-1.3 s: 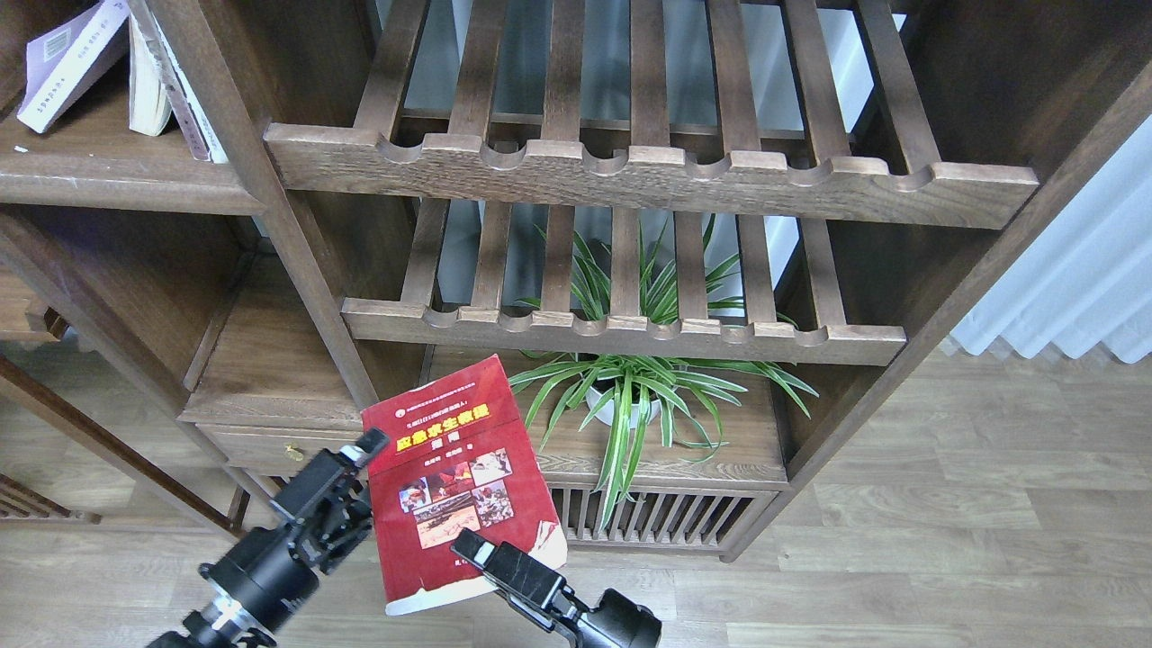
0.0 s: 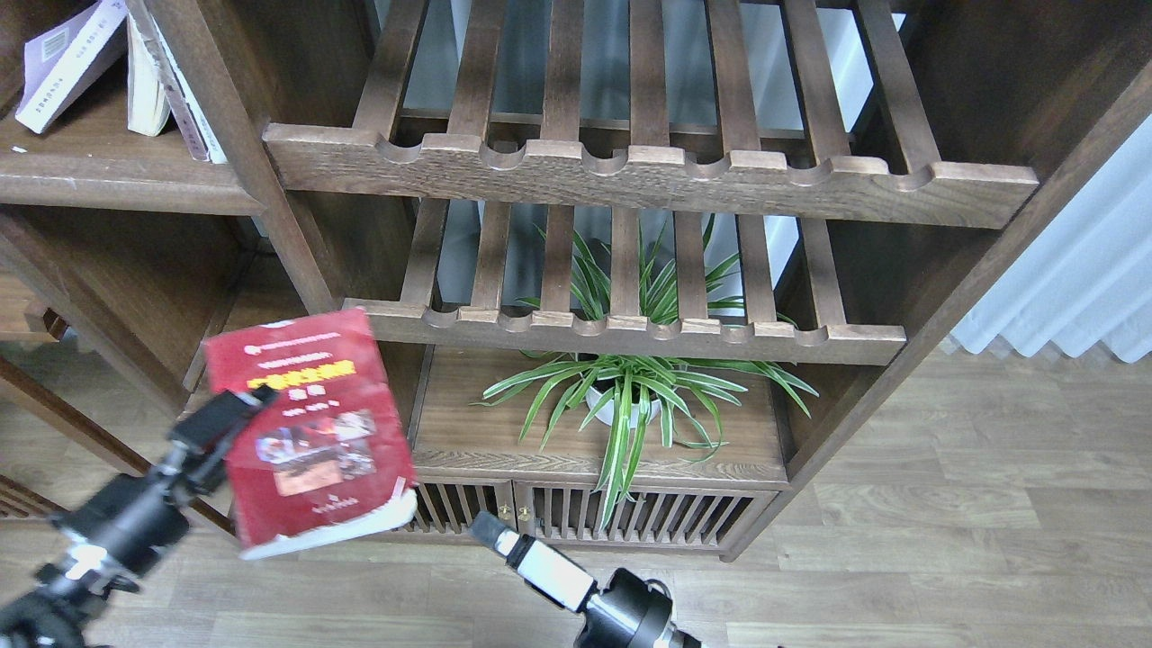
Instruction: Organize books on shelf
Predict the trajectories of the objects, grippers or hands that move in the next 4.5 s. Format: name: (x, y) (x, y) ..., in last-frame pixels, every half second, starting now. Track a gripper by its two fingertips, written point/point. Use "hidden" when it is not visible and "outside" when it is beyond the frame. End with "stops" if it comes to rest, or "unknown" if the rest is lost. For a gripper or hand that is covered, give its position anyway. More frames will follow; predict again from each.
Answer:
red book: (310, 432) (182, 335) (14, 207) (8, 102) (16, 14) (36, 5) hidden (62, 86) stops
right gripper: (479, 518)/(475, 531) (489, 508)/(485, 521) (502, 493)/(499, 508) (502, 493)/(499, 508) (502, 493)/(499, 508) (503, 492)/(499, 507) (508, 485)/(502, 499) (527, 459)/(522, 473) (545, 428)/(542, 445) (545, 428)/(542, 445)

